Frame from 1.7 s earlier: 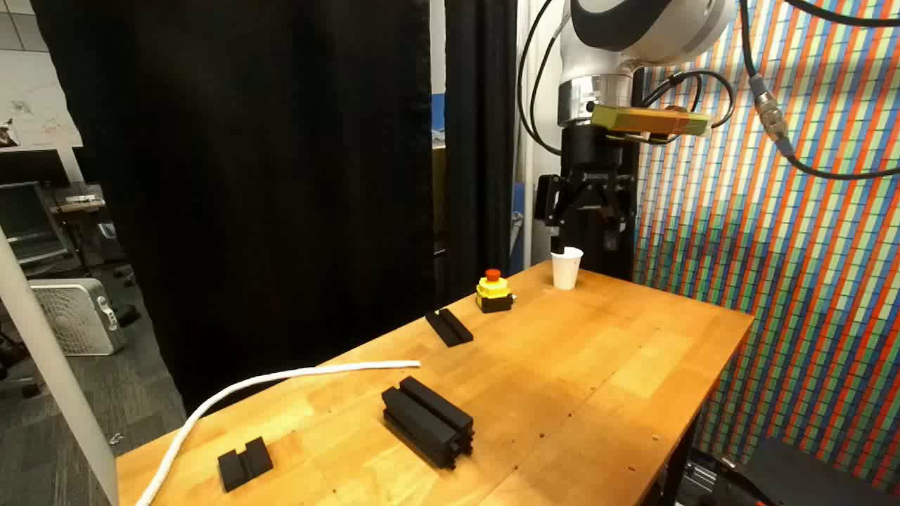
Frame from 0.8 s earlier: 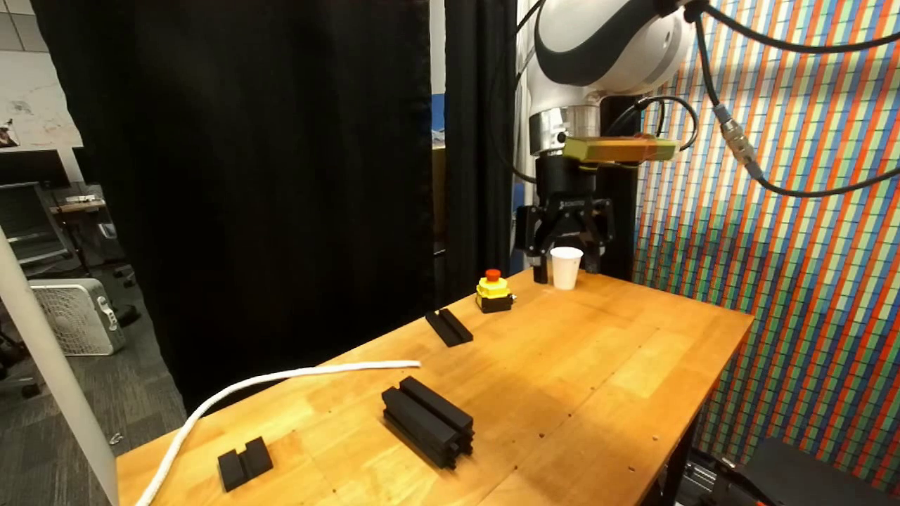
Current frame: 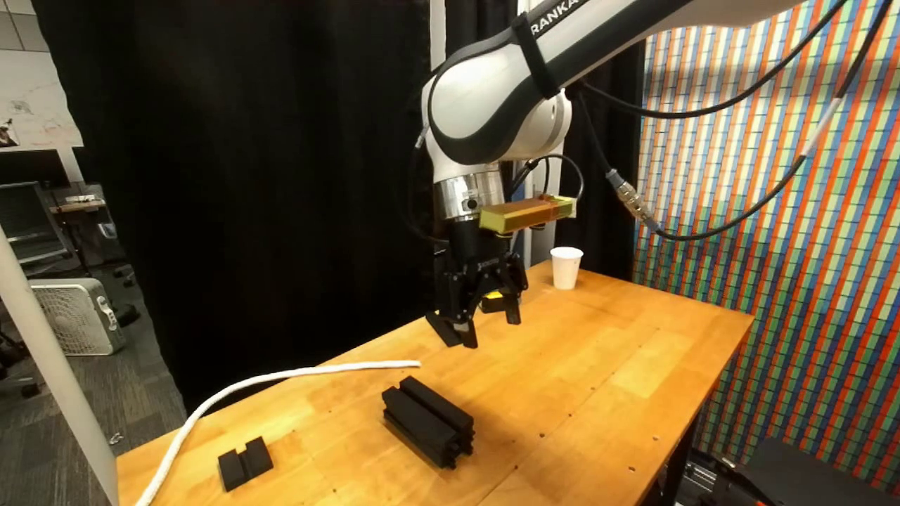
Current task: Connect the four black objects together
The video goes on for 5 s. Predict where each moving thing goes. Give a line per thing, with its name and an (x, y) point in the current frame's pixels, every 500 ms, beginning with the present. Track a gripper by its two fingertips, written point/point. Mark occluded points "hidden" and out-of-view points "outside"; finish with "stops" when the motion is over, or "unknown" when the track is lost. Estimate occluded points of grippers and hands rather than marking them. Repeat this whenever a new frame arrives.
black grooved track piece: (427, 409) (427, 409) (427, 409) (427, 409) (427, 409) (427, 409) (428, 408) (430, 405) (434, 399) (452, 371) (484, 336)
gripper: (514, 322)/(475, 345) (478, 338)/(443, 366) (455, 355)/(420, 384) (448, 372)/(413, 401) (447, 389)/(412, 419) (446, 391)/(411, 421) (449, 393)/(413, 422) (450, 399)/(418, 424) (447, 398)/(421, 419) (458, 364)/(435, 383) (493, 331)/(470, 345)

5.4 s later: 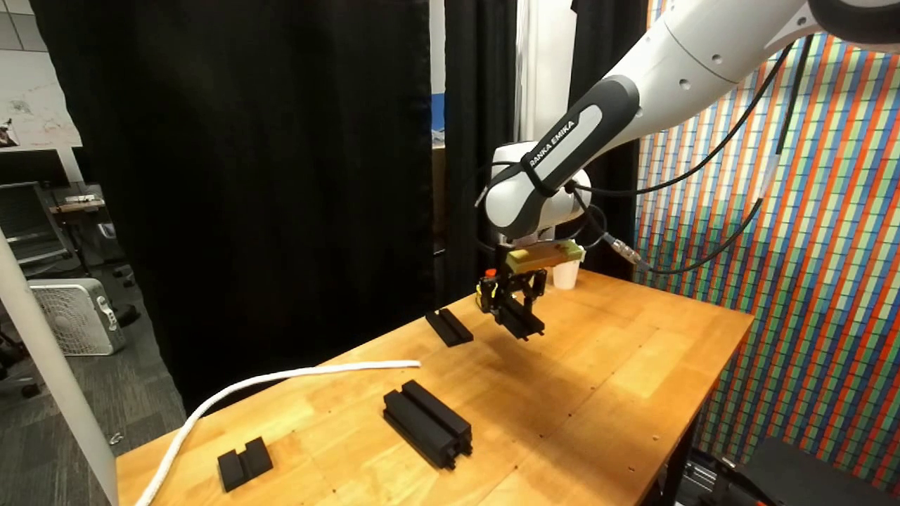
black grooved track piece: (516, 316) (522, 313) (513, 318) (525, 326) (548, 331) (556, 336) (559, 341) stops
gripper: (528, 315)/(502, 322) (542, 314)/(513, 313) (524, 330)/(496, 321) (538, 339)/(514, 325) (563, 342)/(539, 330) (572, 344)/(547, 333) (574, 350)/(549, 339) (576, 352)/(543, 339) (540, 342)/(502, 328) (489, 333)/(444, 328) (467, 347)/(421, 352)

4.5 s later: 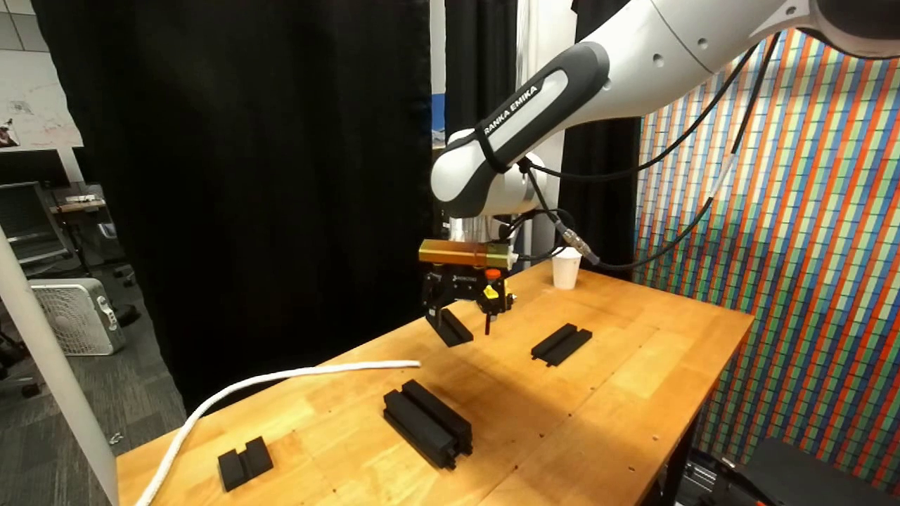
gripper: (487, 332)/(441, 328) (466, 348)/(421, 354) (463, 360)/(423, 378) (454, 350)/(427, 380) (414, 340)/(387, 368) (409, 345)/(375, 367) (419, 357)/(383, 378) (429, 374)/(393, 398) (437, 390)/(399, 414) (444, 394)/(406, 416) (444, 397)/(416, 412)

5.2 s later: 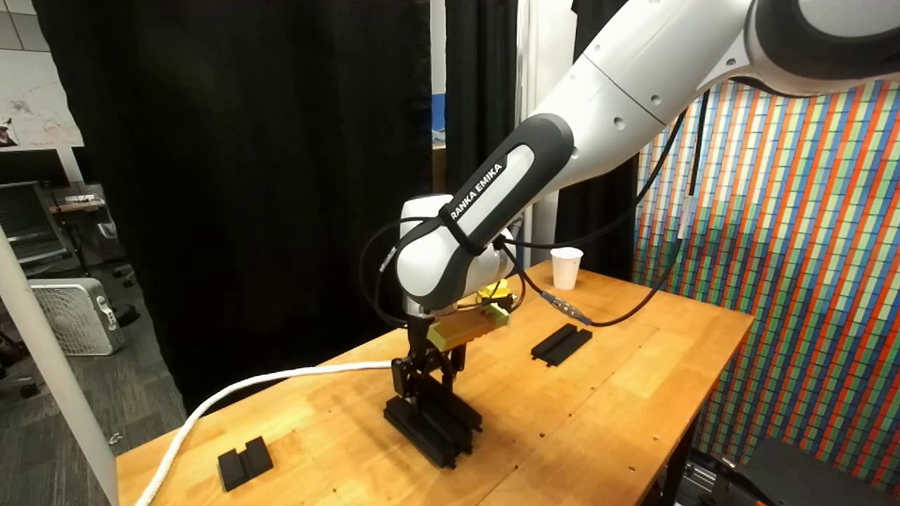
black grooved track piece: (440, 403) (445, 384) (442, 373) (450, 379) (477, 367) (497, 362) (504, 367) (509, 368) stops
gripper: (447, 396)/(419, 411) (454, 377)/(422, 385) (459, 368)/(424, 365) (472, 380)/(438, 369) (500, 375)/(472, 358) (521, 366)/(495, 349) (527, 375)/(502, 358) (530, 377)/(504, 361) stops

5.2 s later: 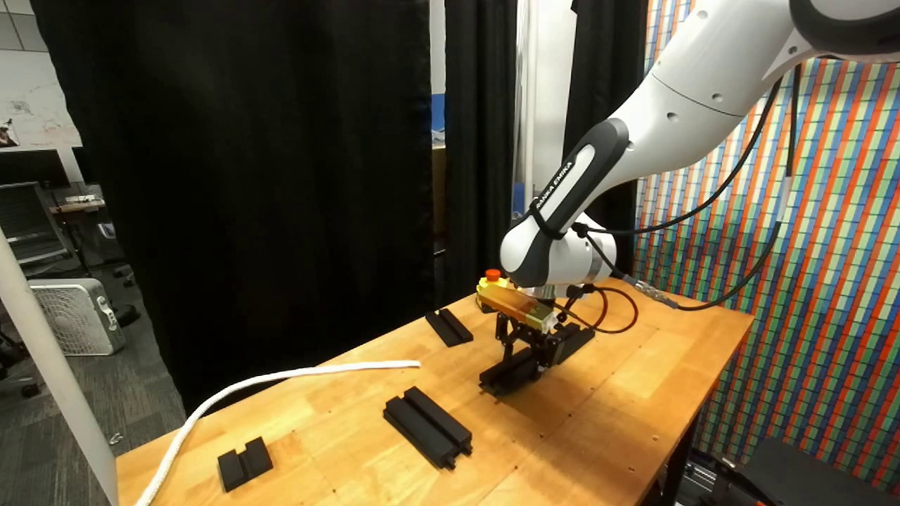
gripper: (535, 378)/(509, 363) (536, 374)/(509, 359) (539, 375)/(513, 361) (544, 376)/(518, 362) (544, 376)/(518, 361) (540, 373)/(515, 359) (541, 373)/(515, 359) (542, 373)/(516, 359) (545, 375)/(519, 361) (550, 377)/(523, 363) (553, 377)/(526, 364)

